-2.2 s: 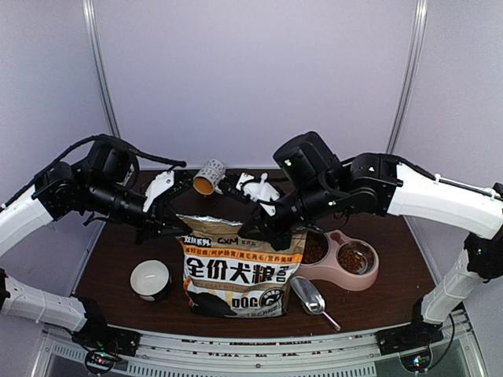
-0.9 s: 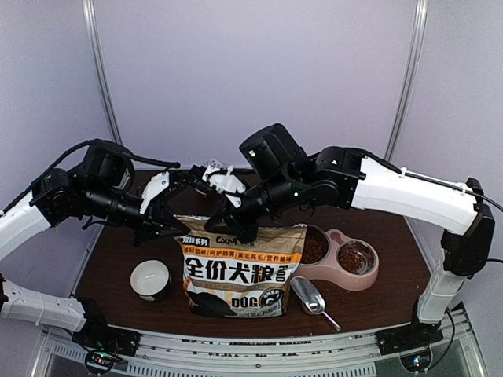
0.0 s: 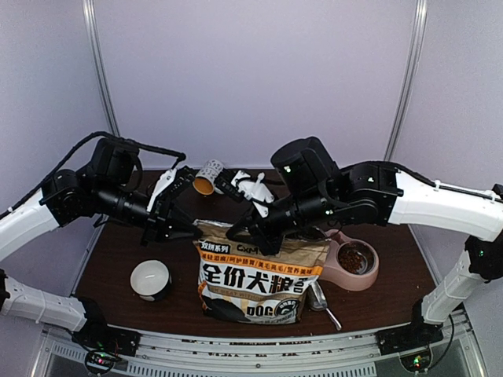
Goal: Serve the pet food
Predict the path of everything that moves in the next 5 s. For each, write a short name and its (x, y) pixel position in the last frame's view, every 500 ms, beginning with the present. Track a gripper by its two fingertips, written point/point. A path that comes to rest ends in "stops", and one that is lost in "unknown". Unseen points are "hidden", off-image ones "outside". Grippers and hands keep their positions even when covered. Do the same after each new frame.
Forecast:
robot's left gripper: (202, 230)/(202, 234) (202, 231)/(202, 231) (202, 230)/(202, 230) (202, 228)/(202, 228) (202, 228)/(202, 228) (202, 226)/(202, 226) (202, 226)/(202, 226) (205, 212)/(205, 229) (231, 227)/(230, 237) (230, 232)/(230, 232) (229, 231)/(229, 232)
robot's right gripper: (228, 233)/(228, 233) (211, 225)/(216, 217) (211, 229)/(216, 219) (217, 226)/(217, 226) (228, 231)/(228, 231) (243, 232)/(243, 232) (256, 235)/(257, 233) (258, 234)/(258, 234) (258, 234)/(258, 234) (265, 234)/(266, 231) (271, 233)/(271, 233)

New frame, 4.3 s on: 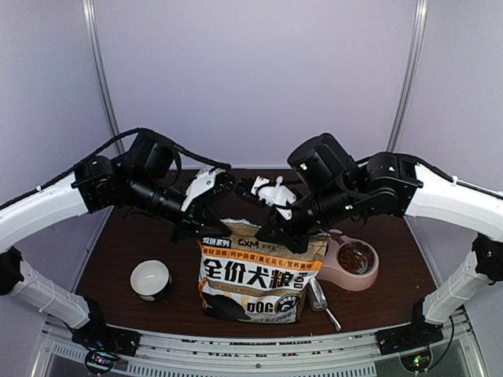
robot's left gripper: (230, 232)/(230, 232) (230, 231)/(230, 232) (229, 231)/(229, 231) (228, 230)/(228, 230) (231, 211)/(231, 232) (245, 223)/(245, 229) (241, 226)/(241, 226) (241, 226)/(241, 226) (241, 226)/(241, 226) (251, 183)/(258, 209) (294, 205)/(300, 232)
robot's right gripper: (258, 235)/(259, 233) (271, 233)/(271, 233) (278, 236)/(278, 236) (287, 235)/(287, 235) (287, 235)/(287, 235) (287, 235)/(287, 235) (306, 238)/(315, 218) (306, 234)/(309, 221) (302, 240)/(303, 234) (303, 239)/(303, 239) (304, 239)/(304, 239)

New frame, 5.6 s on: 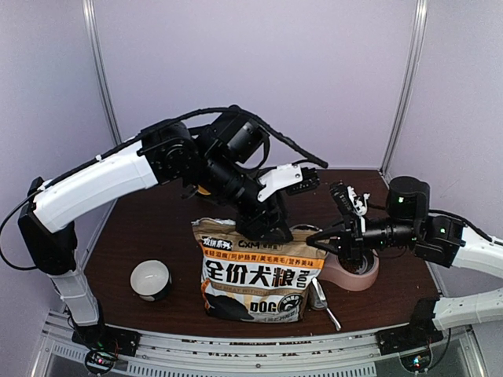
robot's left gripper: (290, 220)/(292, 240) (288, 234)/(288, 234) (286, 233)/(286, 233) (287, 233)/(287, 233) (284, 228)/(285, 240) (278, 235)/(278, 235) (272, 232)/(272, 232) (265, 229)/(265, 229) (257, 224)/(257, 228) (237, 217)/(237, 218) (227, 213)/(227, 213)
robot's right gripper: (307, 239)/(307, 239) (308, 239)/(308, 239) (303, 237)/(304, 232) (295, 240)/(296, 232) (294, 236)/(294, 236) (294, 236)/(294, 236) (297, 235)/(297, 235) (298, 235)/(298, 235) stops

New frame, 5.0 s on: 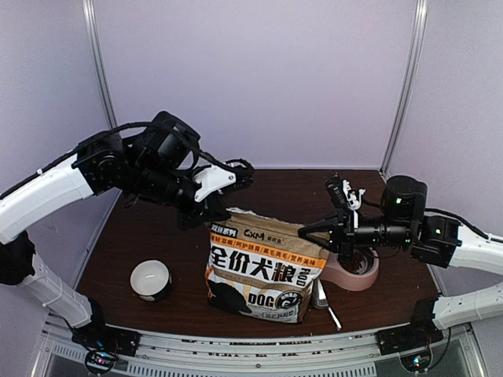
robot's left gripper: (227, 213)/(227, 213) (214, 207)/(214, 207) (186, 181)/(197, 209) (168, 163)/(189, 177) (164, 162)/(185, 171) (162, 161)/(184, 169) (161, 160)/(183, 168) (160, 160)/(182, 168) (158, 159)/(180, 167) (158, 159)/(180, 167) (164, 161)/(185, 171)
robot's right gripper: (299, 232)/(299, 232) (300, 231)/(300, 231) (309, 229)/(313, 211) (296, 224)/(303, 201) (280, 243)/(287, 223) (281, 234)/(281, 234) (279, 233)/(280, 229) (268, 235)/(272, 228) (267, 231)/(267, 231) (255, 239)/(259, 231) (256, 232)/(256, 232)

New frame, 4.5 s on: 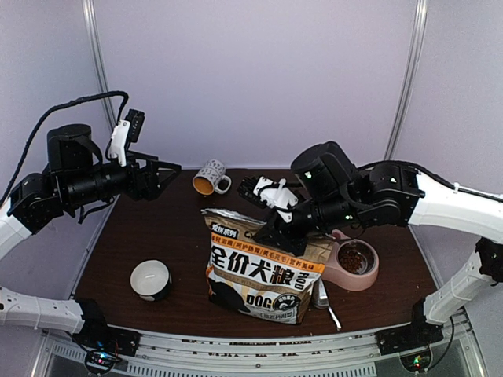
robot's left gripper: (158, 159)/(180, 167) (167, 163)/(187, 175) (216, 209)/(218, 235) (214, 221)/(214, 221) (214, 220)/(214, 220) (214, 222)/(214, 222) (213, 222)/(213, 222) (212, 222)/(212, 222) (211, 222)/(211, 222) (211, 229)/(211, 229) (210, 229)/(210, 229)
robot's right gripper: (254, 239)/(258, 231) (256, 232)/(256, 232) (258, 234)/(258, 234) (256, 236)/(256, 236) (224, 225)/(231, 215) (221, 223)/(221, 223) (219, 223)/(221, 221) (219, 224)/(224, 217) (213, 229)/(224, 213) (216, 225)/(227, 211) (212, 225)/(216, 218)

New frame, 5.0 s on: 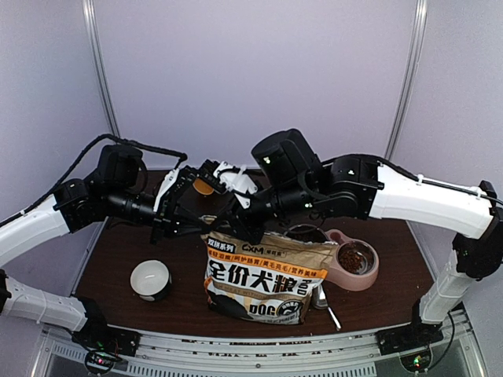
robot's left gripper: (210, 229)/(210, 229) (210, 228)/(210, 228) (210, 227)/(210, 227) (210, 227)/(210, 227) (209, 227)/(209, 227) (210, 226)/(210, 226) (210, 225)/(210, 225) (209, 225)/(209, 225) (209, 225)/(209, 225) (206, 218)/(205, 230) (232, 200)/(230, 230)
robot's right gripper: (212, 225)/(216, 219) (213, 224)/(213, 224) (221, 227)/(221, 227) (228, 229)/(229, 227) (232, 229)/(232, 229) (236, 230)/(237, 230) (243, 232)/(243, 232) (254, 233)/(254, 233) (264, 235)/(266, 231) (270, 238)/(276, 225) (296, 234)/(312, 205)

